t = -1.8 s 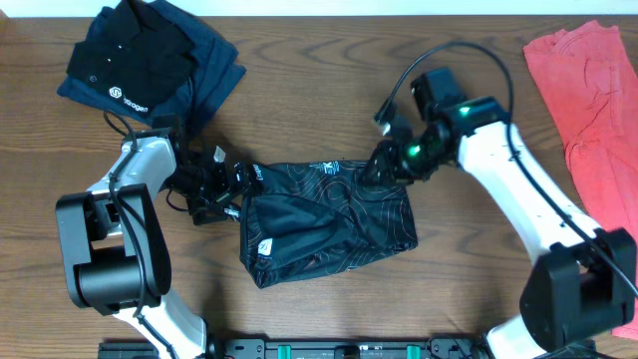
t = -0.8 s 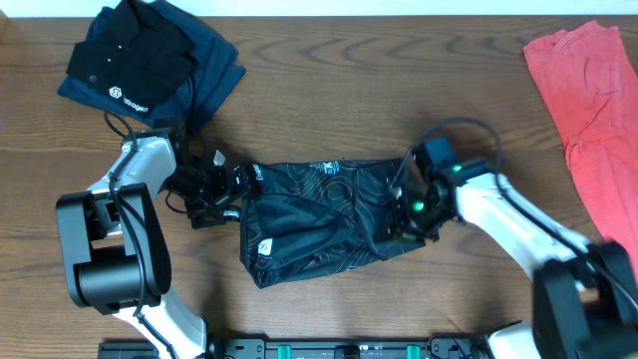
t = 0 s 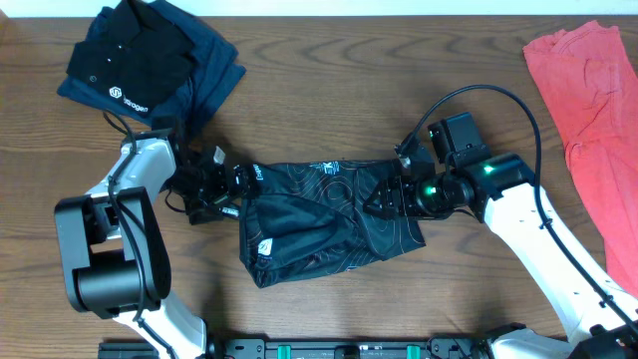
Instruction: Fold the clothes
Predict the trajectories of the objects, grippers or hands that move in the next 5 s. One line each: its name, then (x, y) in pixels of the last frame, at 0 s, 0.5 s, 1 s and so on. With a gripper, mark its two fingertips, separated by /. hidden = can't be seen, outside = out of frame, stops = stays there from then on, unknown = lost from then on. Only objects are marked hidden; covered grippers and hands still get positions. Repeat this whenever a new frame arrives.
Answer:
black patterned jersey: (325, 218) (318, 217) (318, 217) (321, 218) (323, 218) (327, 218) (315, 220) (291, 218) (296, 215) (309, 215) (322, 215)
robot's left gripper: (226, 206)/(260, 189) (218, 205)/(255, 189) (230, 206)/(268, 195) (230, 207)/(267, 193) (261, 210)/(294, 199) (289, 210)/(290, 210) (276, 216)/(277, 215) (244, 206)/(245, 206) (266, 190)/(267, 190) (322, 202)/(323, 202) (317, 210)/(318, 210)
robot's right gripper: (365, 208)/(396, 209) (359, 212)/(392, 212) (358, 213)/(392, 212) (358, 218)/(391, 216) (358, 218)/(391, 215) (358, 219)/(392, 217) (358, 221)/(393, 218) (359, 222)/(393, 218) (360, 219)/(396, 215) (376, 208)/(413, 209) (430, 177)/(460, 188)

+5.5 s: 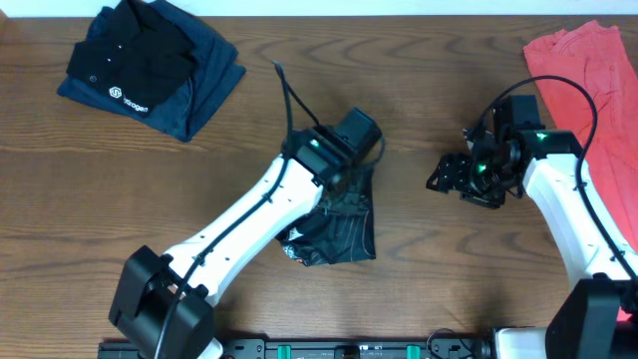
black patterned jersey: (332, 214) (340, 214) (347, 214) (351, 215) (349, 216) (347, 217) (346, 217) (346, 217) (347, 212) (356, 210) (362, 207)
robot's left gripper: (346, 197)/(347, 197) (370, 217)/(371, 217) (393, 206)/(398, 208) (395, 218)/(419, 229) (404, 196)/(437, 212) (329, 183)/(362, 189) (353, 206)/(384, 209) (375, 203)/(386, 204) (393, 185)/(394, 185) (411, 157)/(412, 157) (415, 179)/(439, 184)
robot's right gripper: (430, 184)/(461, 195) (441, 178)/(472, 191) (463, 175)/(493, 191) (463, 177)/(493, 193) (463, 175)/(493, 190) (463, 178)/(493, 192) (463, 180)/(493, 194) stops

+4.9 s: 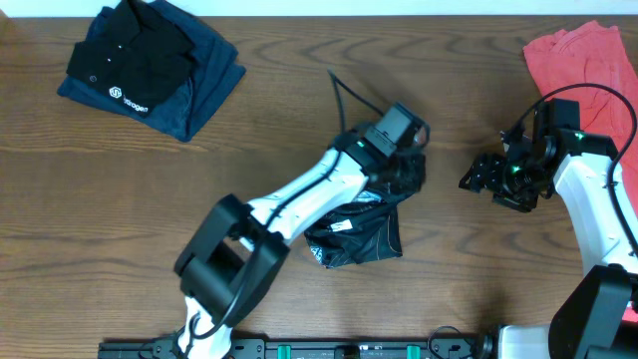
black patterned jersey: (363, 207) (359, 206) (358, 208) (358, 209) (357, 210) (359, 210) (363, 214) (369, 219) stops
robot's left gripper: (419, 174)/(436, 177) (390, 158)/(425, 165) (283, 178)/(324, 178) (309, 214)/(342, 213) (328, 213)/(357, 216) (343, 218)/(344, 218) (387, 226)/(388, 226) (407, 252)/(428, 262) (366, 200)/(394, 208) (375, 191)/(405, 196) (391, 184)/(419, 186)
robot's right gripper: (463, 183)/(493, 197) (463, 183)/(493, 197) (463, 181)/(493, 195) (463, 180)/(492, 194) (463, 181)/(492, 195) (463, 182)/(492, 196) (463, 178)/(492, 191) (464, 173)/(493, 187) (464, 170)/(493, 184) (459, 164)/(486, 179) (459, 165)/(486, 180)

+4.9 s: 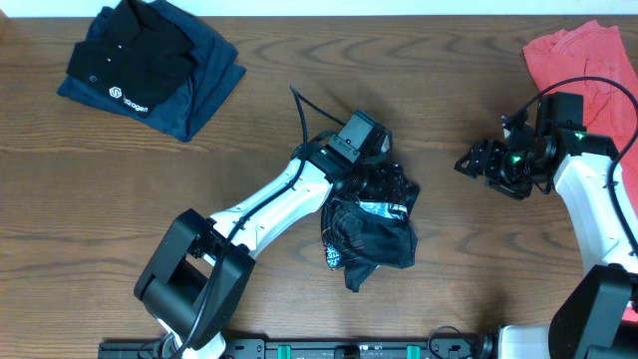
black patterned jersey: (369, 221) (371, 219) (373, 217) (373, 219) (373, 221) (373, 221) (373, 219) (373, 216) (373, 214) (375, 206) (378, 207)
robot's left gripper: (388, 187)/(417, 189) (412, 176)/(427, 176) (426, 139)/(432, 139) (401, 146)/(423, 146) (394, 159)/(420, 155) (397, 182)/(420, 171) (389, 168)/(408, 156) (386, 171)/(400, 161) (402, 157)/(405, 155) (403, 135)/(404, 134) (395, 133)/(430, 114)

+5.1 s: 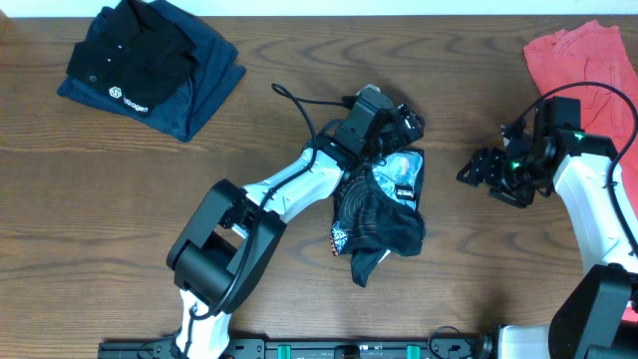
robot's left gripper: (399, 135)/(434, 117) (357, 169)/(405, 164) (349, 216)/(388, 220) (343, 232)/(382, 239) (325, 266)/(363, 283) (315, 277)/(351, 292) (343, 272)/(379, 285) (343, 261)/(379, 272) (332, 233)/(368, 241) (323, 224)/(359, 232) (322, 223)/(358, 231)
robot's right gripper: (461, 176)/(489, 191) (461, 177)/(488, 192) (461, 179)/(488, 193) (452, 191)/(478, 206) (421, 200)/(448, 212) (414, 195)/(439, 210) (413, 195)/(438, 210) (414, 199)/(438, 213) (413, 206)/(436, 222) (394, 231)/(418, 245) (388, 230)/(409, 243)

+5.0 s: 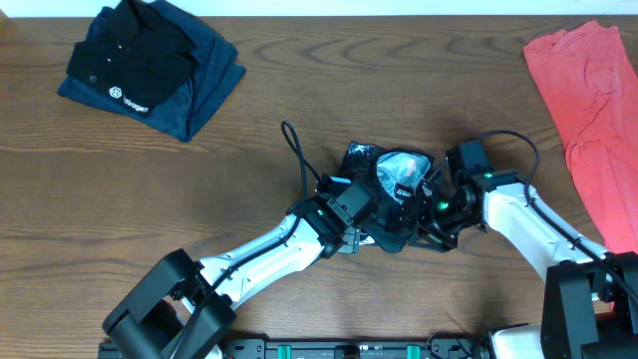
black patterned jersey: (382, 196) (382, 196) (385, 200) (385, 205) (384, 207) (384, 207) (384, 207) (384, 207) (396, 211) (409, 209) (415, 200)
robot's left gripper: (322, 223)/(358, 231) (322, 223)/(357, 230) (306, 220)/(341, 227) (302, 218)/(337, 225) (295, 209)/(332, 215) (321, 181)/(370, 195) (317, 166)/(354, 173) (339, 186)/(369, 188) (373, 208)/(402, 216) (390, 205)/(393, 206) (387, 173)/(388, 173)
robot's right gripper: (388, 230)/(409, 243) (387, 236)/(394, 241) (394, 252)/(394, 252) (397, 255)/(421, 270) (390, 242)/(429, 266) (411, 229)/(447, 256) (424, 230)/(461, 255) (424, 233)/(461, 257) stops

